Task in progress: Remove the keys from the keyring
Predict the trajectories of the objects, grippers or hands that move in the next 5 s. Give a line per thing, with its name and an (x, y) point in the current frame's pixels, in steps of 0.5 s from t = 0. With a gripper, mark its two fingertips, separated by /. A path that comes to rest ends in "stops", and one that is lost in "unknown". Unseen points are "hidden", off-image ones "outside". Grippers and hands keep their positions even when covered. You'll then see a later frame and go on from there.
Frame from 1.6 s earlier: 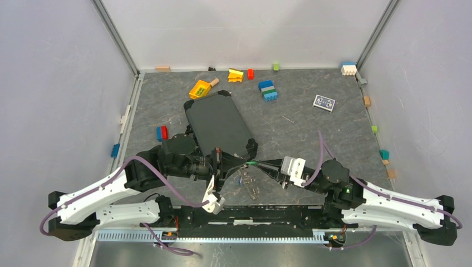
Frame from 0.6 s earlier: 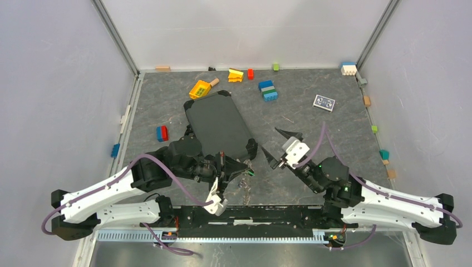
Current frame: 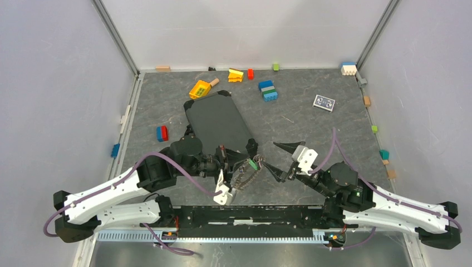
large metal keyring disc: (248, 173) (248, 160) (247, 146) (247, 137) stops
key with green tag: (252, 164) (253, 150) (253, 136) (253, 123) (250, 119) (246, 117) hidden hidden (236, 122) (233, 126) (229, 133)
robot's left gripper: (249, 158)/(249, 158) (249, 145)/(249, 145) (247, 131)/(247, 131) (247, 117)/(247, 117) (243, 118)/(243, 118) (243, 117)/(243, 117) (244, 119)/(244, 119) (244, 119)/(244, 119) (239, 120)/(239, 120) (216, 126)/(226, 136) (198, 129)/(211, 138)
robot's right gripper: (260, 161)/(271, 143) (254, 162)/(262, 147) (254, 159)/(263, 145) (253, 160)/(262, 145) (242, 163)/(254, 144) (245, 154)/(260, 139) (249, 147)/(257, 139) (247, 146)/(253, 140) (252, 143)/(256, 140) (259, 129)/(261, 125) (266, 115)/(266, 112)

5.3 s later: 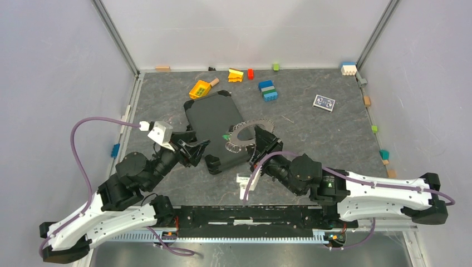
large metal keyring disc: (251, 134) (257, 132) (262, 131) (259, 131) (256, 131) (255, 132) (254, 134) stops
key with green tag: (226, 137) (225, 137) hidden hidden hidden hidden hidden (246, 160) hidden hidden hidden
key with blue tag: hidden hidden (240, 152) (238, 154) hidden hidden hidden (235, 160) stops
robot's left gripper: (197, 132)/(210, 139) (196, 130)/(208, 138) (207, 138)/(215, 147) (224, 145)/(231, 164) (232, 146)/(238, 165) (233, 147)/(238, 167) (241, 157)/(242, 167) (242, 162)/(242, 163) (238, 164)/(238, 164) (241, 161)/(242, 168) (243, 159)/(244, 168)
robot's right gripper: (255, 128)/(255, 125) (258, 130)/(258, 127) (265, 125)/(266, 122) (263, 124)/(265, 122) (262, 125)/(265, 122) (260, 127)/(262, 125) stops

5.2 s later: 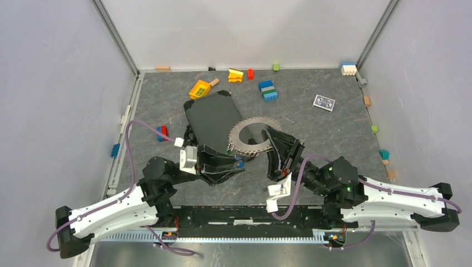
large metal keyring disc: (254, 136) (255, 136) (256, 136) (257, 136) (257, 137) (258, 137) (261, 139) (261, 143) (260, 146) (261, 149) (253, 151)
key with green tag: hidden hidden hidden hidden hidden (232, 149) (236, 152) (241, 161) (242, 160) hidden (249, 152)
robot's left gripper: (244, 159)/(245, 168) (245, 157)/(246, 167) (245, 160)/(245, 161) (244, 157)/(245, 164) (245, 157)/(246, 162) (246, 159)/(246, 159) (239, 160)/(239, 160) (233, 160)/(233, 160) (234, 153)/(234, 153) (235, 144)/(235, 144) (235, 138)/(235, 138)
robot's right gripper: (261, 130)/(264, 128) (262, 130)/(265, 127) (263, 131)/(265, 128) (264, 131)/(266, 128) (264, 131)/(266, 128) (265, 132)/(267, 129) (268, 133)/(270, 130) (268, 136)/(271, 134) (267, 142)/(270, 139) (271, 145)/(274, 141) (265, 162)/(273, 150)

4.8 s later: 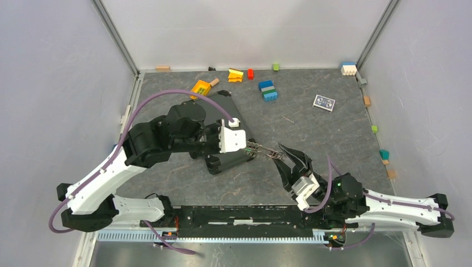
large metal keyring disc: (264, 150) (237, 151) (245, 155) (253, 159) (252, 160) (248, 160) (245, 160) (246, 161) (248, 161) (250, 160) (253, 160)
robot's left gripper: (234, 141)/(234, 141) (236, 137)/(236, 137) (240, 148)/(240, 148) (245, 147)/(245, 147) (248, 145)/(248, 145) (246, 143)/(246, 143) (247, 148)/(247, 148) (247, 149)/(247, 149) stops
robot's right gripper: (269, 153)/(276, 145) (264, 169)/(271, 156) (259, 164)/(264, 156) (255, 168)/(259, 160) (251, 167)/(255, 159) (253, 161)/(259, 152) (249, 158)/(257, 147) (251, 152)/(254, 148) (251, 151)/(253, 148) (251, 150)/(251, 150) (255, 148)/(255, 148)

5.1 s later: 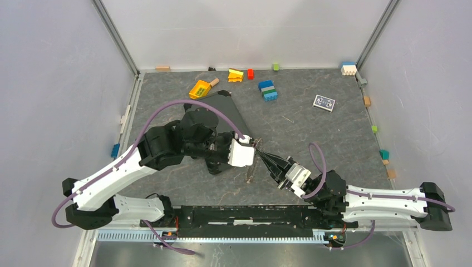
key with green tag: hidden hidden hidden hidden (260, 163) hidden (256, 151) hidden hidden hidden (247, 162)
robot's right gripper: (255, 149)/(255, 149) (258, 149)/(258, 149) (255, 151)/(255, 151) (247, 156)/(248, 156) (250, 163)/(252, 159) (261, 146)/(264, 142) (253, 150)/(256, 145) (253, 149)/(255, 146) (252, 149)/(255, 145) (251, 150)/(253, 146) (248, 151)/(251, 146)

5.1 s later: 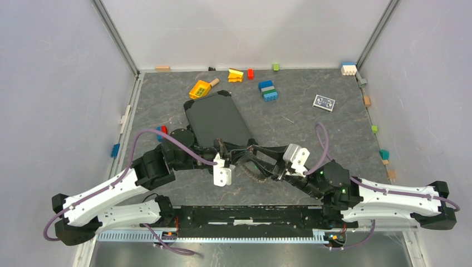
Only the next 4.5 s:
large metal keyring disc: (251, 165) (251, 167) (250, 169) (249, 171) (248, 174) (247, 175) (247, 172) (248, 167) stops
key with green tag: (247, 162) (252, 166) (256, 170) hidden hidden hidden hidden (252, 167) (250, 165) hidden
robot's left gripper: (250, 150)/(250, 150) (250, 153)/(250, 153) (250, 155)/(250, 155) (249, 161)/(249, 161) (248, 162)/(248, 162) (247, 162)/(247, 162) (245, 156)/(245, 156) (244, 152)/(244, 152) stops
robot's right gripper: (247, 154)/(251, 146) (246, 156)/(252, 145) (248, 156)/(251, 150) (247, 159)/(251, 150) (243, 168)/(246, 160) (245, 164)/(245, 163) (242, 160)/(242, 160) (243, 153)/(243, 153) stops

